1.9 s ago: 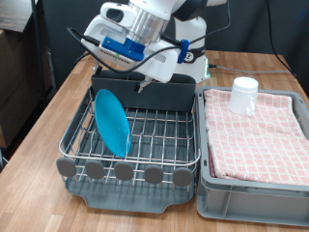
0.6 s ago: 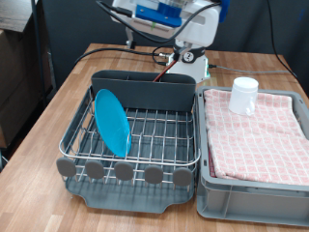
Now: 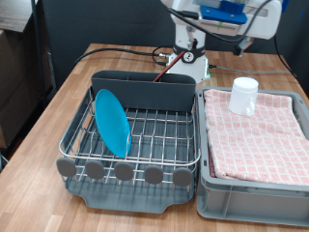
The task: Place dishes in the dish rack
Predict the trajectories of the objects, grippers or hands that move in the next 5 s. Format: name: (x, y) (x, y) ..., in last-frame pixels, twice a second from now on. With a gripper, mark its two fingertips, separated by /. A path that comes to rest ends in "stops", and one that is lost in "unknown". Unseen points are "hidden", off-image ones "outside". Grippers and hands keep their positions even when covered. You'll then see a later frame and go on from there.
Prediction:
gripper: (195, 48)/(232, 54) (238, 45)/(275, 47) (239, 45)/(276, 47) (249, 50)/(283, 52) (252, 66)/(283, 67) (250, 79)/(279, 79) (248, 88)/(277, 87) (244, 101)/(272, 99) (240, 106)/(268, 104) (237, 109)/(265, 106) (244, 109)/(257, 108)

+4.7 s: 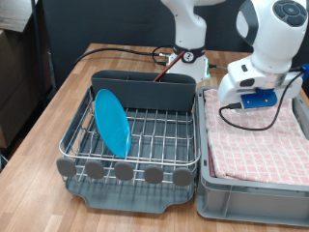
white mug: (244, 96) (244, 94) (245, 92) (246, 88) (245, 80) (239, 78) (222, 83) (210, 97) (204, 114) (196, 127) (188, 137)
gripper: (239, 109)/(264, 107) (248, 109)/(254, 108) (250, 107)/(253, 107) (252, 100)/(254, 100) (251, 91)/(253, 91) (245, 87)/(248, 88) (228, 91)/(231, 92) (216, 106)/(219, 106) (213, 126)/(216, 127) (204, 140)/(208, 140) (196, 147)/(200, 148)

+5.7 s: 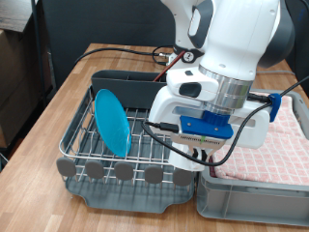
white mug: (186, 150) (182, 159) (181, 165) (180, 170) (180, 174) (180, 177) (180, 177) (180, 169) (180, 163) (182, 165) (182, 170)
gripper: (194, 159)/(198, 160) (190, 168)/(193, 168) (186, 173)/(189, 174) (183, 181)/(187, 181) (185, 183)/(188, 183) (185, 187)/(188, 187) (185, 187)/(188, 187) (184, 180)/(188, 180) (185, 171)/(188, 171) (188, 175)/(191, 175) (189, 180)/(192, 179)

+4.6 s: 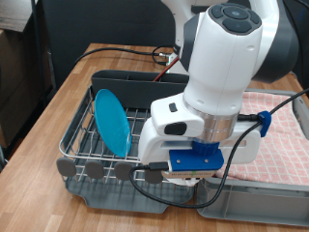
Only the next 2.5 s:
white mug: (182, 167) (182, 171) (183, 174) (182, 187) stops
gripper: (188, 176)/(192, 176) (189, 180)/(192, 180) (189, 183)/(193, 182) (180, 183)/(202, 182) (175, 175)/(213, 171) (175, 149)/(219, 146)

